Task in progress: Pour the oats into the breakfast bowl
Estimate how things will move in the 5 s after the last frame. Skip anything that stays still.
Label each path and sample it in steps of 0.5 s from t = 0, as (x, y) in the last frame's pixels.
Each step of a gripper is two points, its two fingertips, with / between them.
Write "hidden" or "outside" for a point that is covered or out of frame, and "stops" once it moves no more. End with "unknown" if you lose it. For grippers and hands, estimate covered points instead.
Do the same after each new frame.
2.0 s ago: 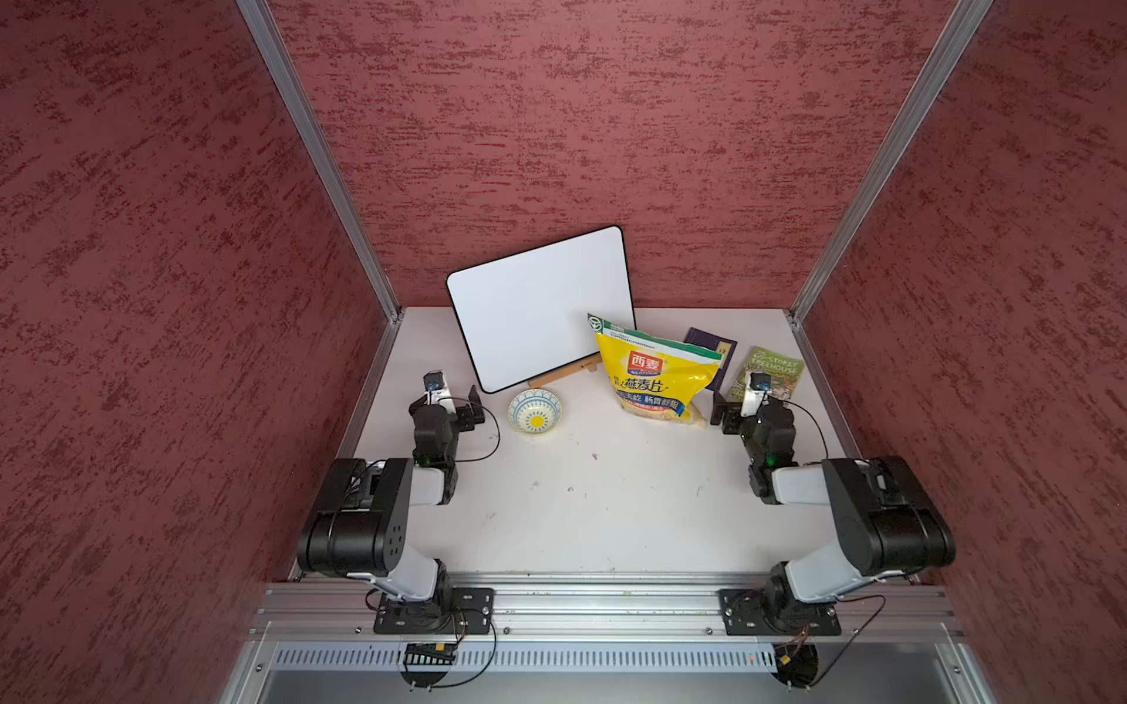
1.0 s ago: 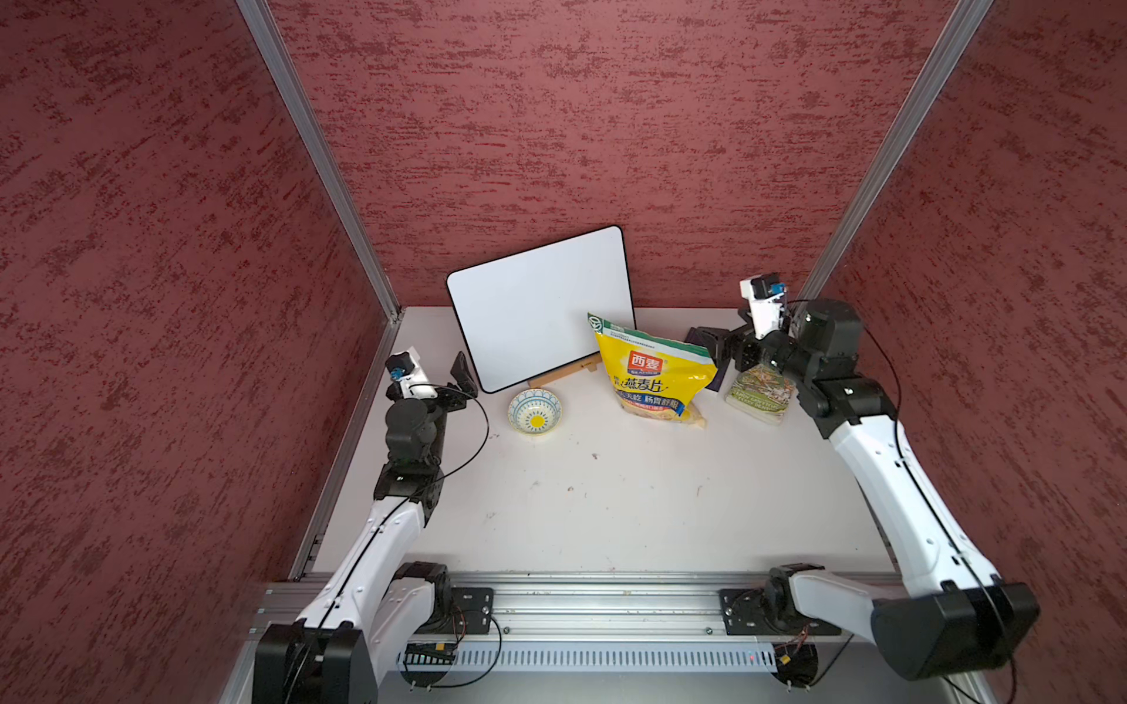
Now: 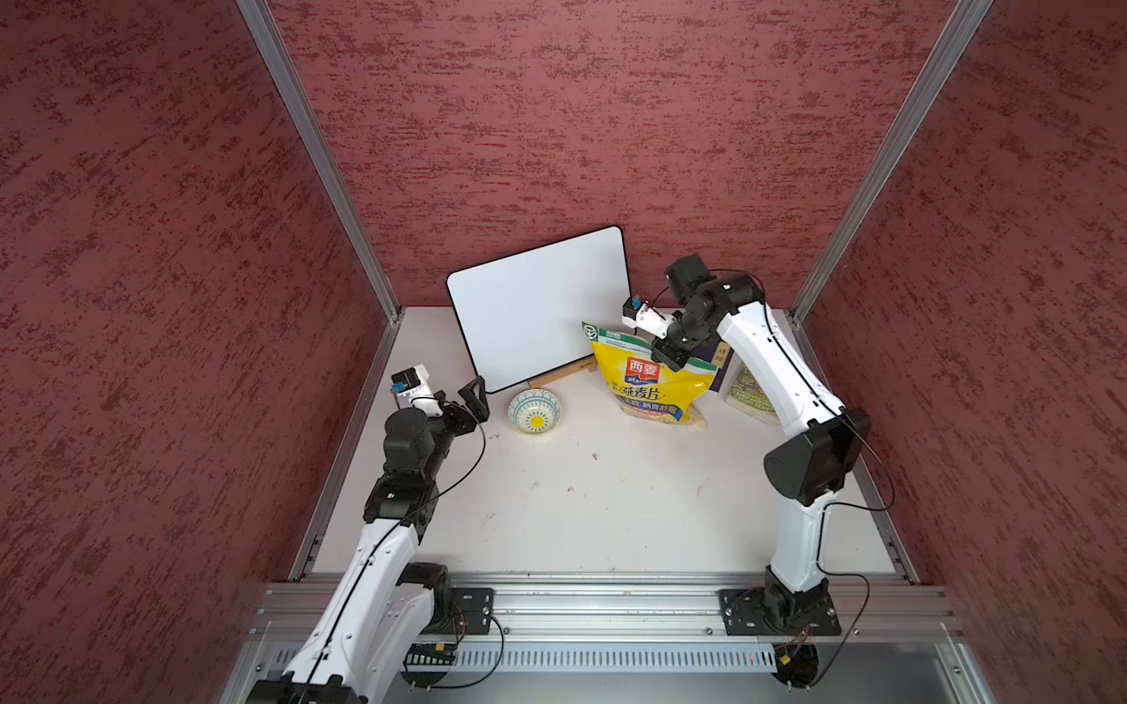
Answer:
yellow bag of oats: (650, 377) (643, 395) (618, 419) stops
robot's left gripper: (444, 392)/(482, 380) (467, 389)/(504, 379) (530, 390)/(568, 386) (550, 392)/(590, 391) stops
robot's right gripper: (655, 358)/(655, 358) (652, 366)/(652, 366) (626, 370)/(639, 367) (623, 342)/(638, 340) (623, 356)/(633, 355) stops

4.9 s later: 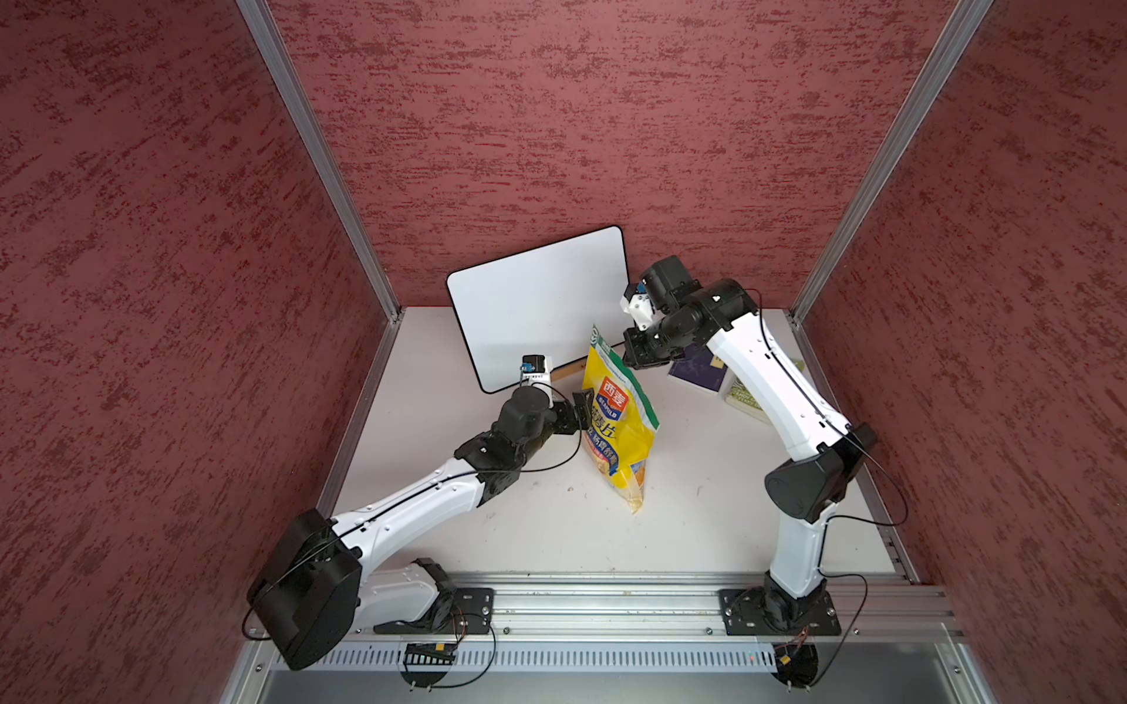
robot's left gripper: (552, 392)/(592, 392) (552, 392)/(593, 392) (553, 392)/(593, 393) (553, 392)/(593, 393) (552, 392)/(593, 393) (552, 392)/(593, 393) (553, 390)/(593, 386) (585, 396)/(610, 384) (600, 389)/(617, 380) stops

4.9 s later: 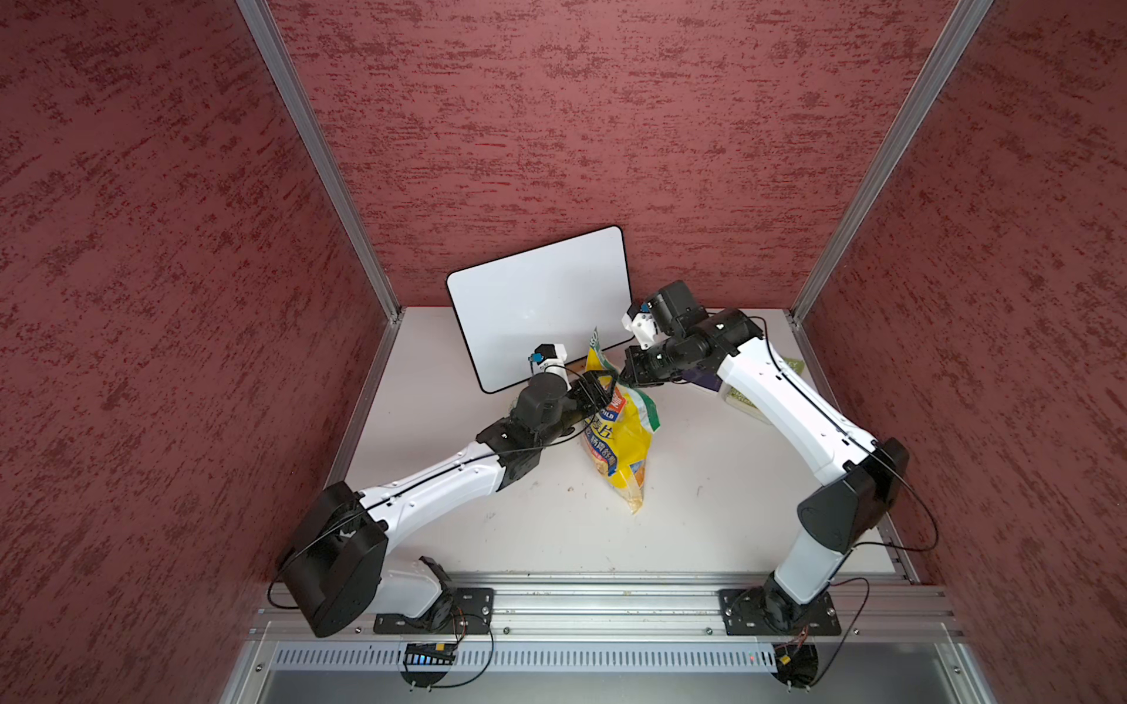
robot's left gripper: (597, 385)/(616, 374) (604, 381)/(614, 375) (609, 377)/(610, 377) (574, 385)/(575, 385) (555, 383)/(571, 381) (558, 347)/(590, 351) (560, 358)/(577, 362) (571, 359)/(572, 359) (574, 366)/(574, 366) (569, 384)/(570, 384) (559, 386)/(560, 386)
robot's right gripper: (621, 379)/(622, 379) (621, 379)/(622, 379) (629, 371)/(629, 371) (654, 357)/(654, 357) (646, 352)/(646, 352) (638, 354)/(638, 353) (636, 354)/(636, 354) (632, 365)/(652, 355) (634, 418)/(660, 393) (646, 385)/(647, 385) (621, 407)/(621, 407)

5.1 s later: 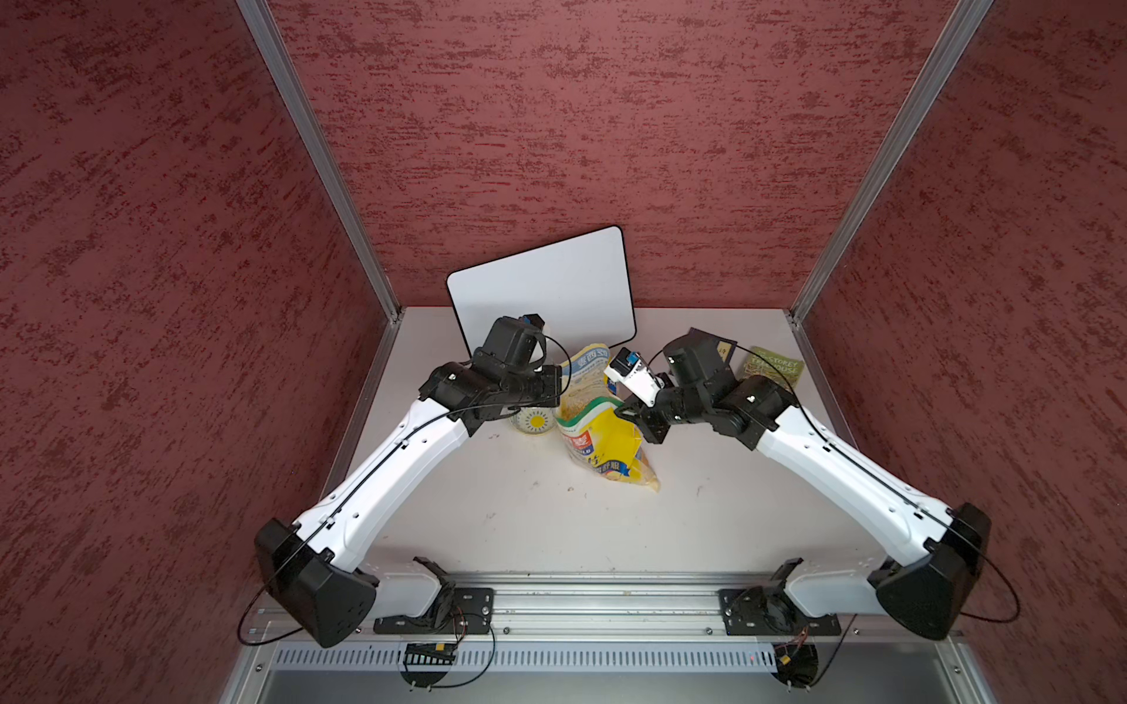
yellow bag of oats: (602, 417) (599, 415) (599, 414) (598, 410) (597, 407) (596, 403) (606, 399) (619, 401) (625, 408) (633, 405) (653, 409)
patterned breakfast bowl: (535, 412) (535, 414) (535, 414) (533, 414) (530, 414) (527, 411) (525, 410) (525, 410) (527, 410) (549, 409) (570, 410)
robot's left gripper: (558, 384)/(559, 384) (550, 376)/(551, 376) (550, 375)/(551, 375) (549, 375)/(550, 375) (548, 375)/(549, 375) (544, 374)/(546, 373) (472, 369)/(501, 363) (476, 428)/(497, 413) (498, 414)/(515, 400) (526, 406)/(537, 400) (548, 407)/(557, 403)
robot's right gripper: (615, 413)/(616, 412) (632, 449)/(663, 415) (619, 485)/(645, 451) (597, 468)/(623, 435) (594, 458)/(616, 432) (604, 444)/(605, 442) (626, 436)/(628, 434) (644, 439)/(645, 436) (652, 446)/(654, 443) (666, 435)/(668, 432) (694, 438)/(695, 435)

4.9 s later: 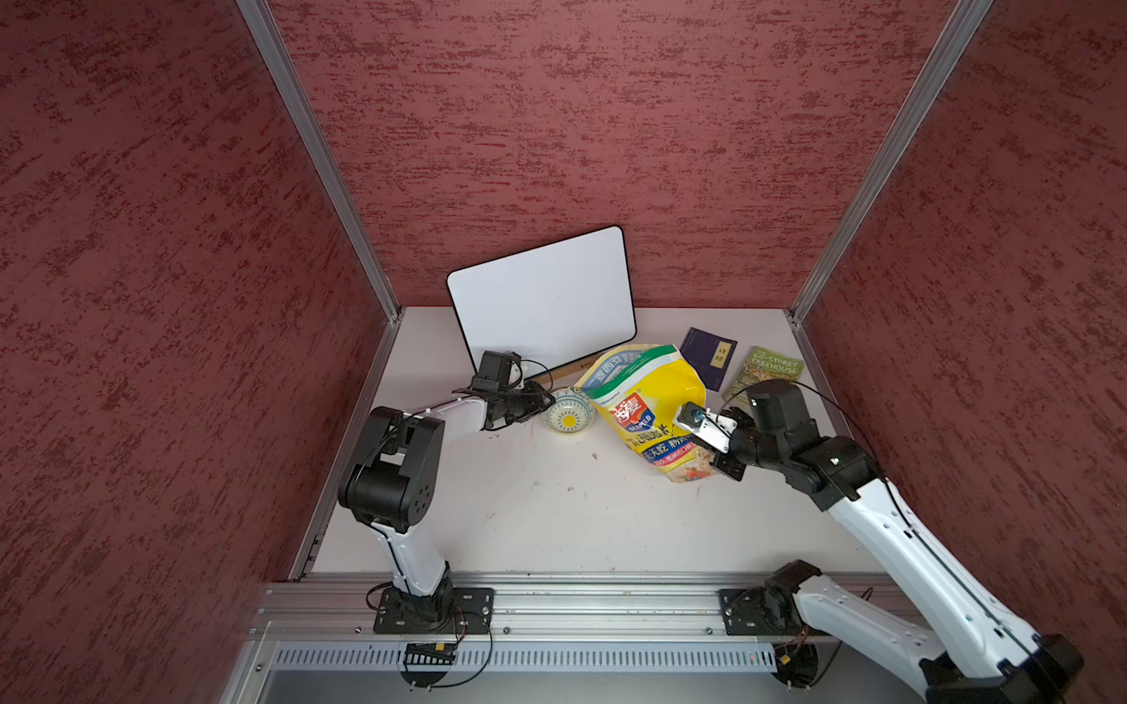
yellow bag of oats: (652, 408) (660, 415) (662, 413) (653, 433) (651, 439) (653, 430) (650, 422) (643, 417) (638, 417) (641, 423) (645, 428)
patterned breakfast bowl: (569, 410) (579, 410) (569, 426) (570, 454) (570, 463) stops
robot's left gripper: (545, 406)/(555, 401) (555, 409)/(557, 408) (543, 426)/(545, 425) (542, 456)/(544, 456) (538, 457)/(554, 454) (509, 433)/(531, 427) (505, 439)/(527, 432) (505, 441)/(528, 434) (507, 442)/(529, 437) (508, 439)/(530, 434) (511, 390)/(538, 395)
robot's right gripper: (691, 438)/(692, 434) (700, 444)/(701, 441) (702, 439)/(703, 435) (699, 459)/(699, 455) (702, 451)/(701, 447) (693, 433)/(692, 429) (678, 421)/(676, 418) (672, 407)/(669, 405) (661, 409)/(658, 407) (666, 410)/(663, 408) (673, 418)/(670, 416)

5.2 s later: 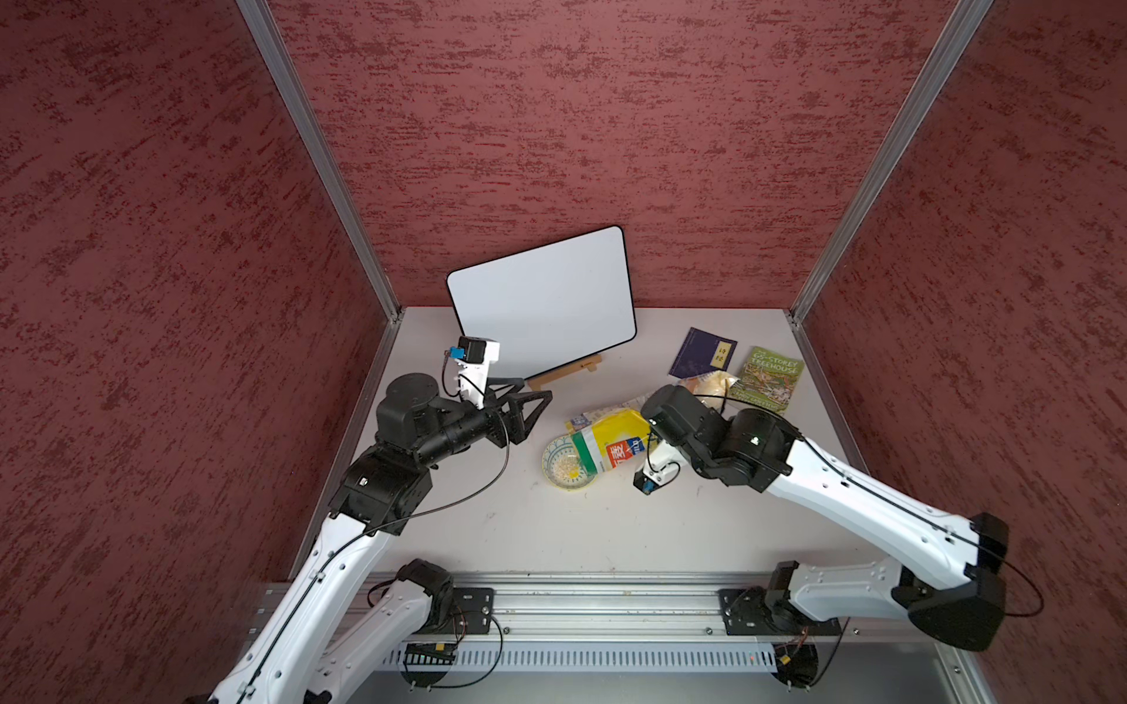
robot's left gripper: (525, 383)/(551, 395) (579, 412)/(601, 434) (590, 419)/(592, 421) (591, 427)/(592, 428) (586, 430)/(588, 431) (585, 427)/(587, 428) (584, 424)/(585, 425) (587, 423)/(589, 424) stops

